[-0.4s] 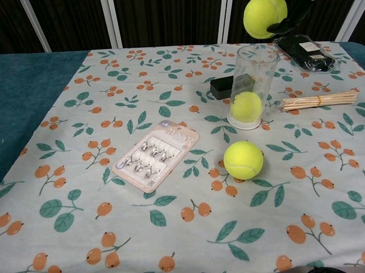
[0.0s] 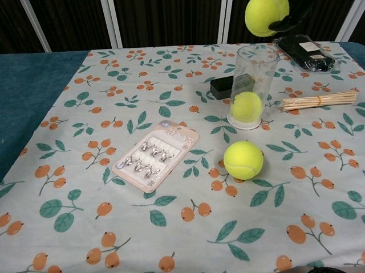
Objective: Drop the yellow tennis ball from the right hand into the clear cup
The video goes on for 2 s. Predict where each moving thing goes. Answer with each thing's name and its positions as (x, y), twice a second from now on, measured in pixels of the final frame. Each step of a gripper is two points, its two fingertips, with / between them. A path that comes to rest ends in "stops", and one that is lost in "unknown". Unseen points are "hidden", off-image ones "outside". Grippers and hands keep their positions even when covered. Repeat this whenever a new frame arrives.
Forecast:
yellow tennis ball: (267, 15) (267, 15) (256, 46) (250, 80) (252, 80)
black gripper: (269, 27)/(263, 7) (269, 28)/(263, 7) (268, 43)/(255, 13) (273, 44)/(261, 13) outside

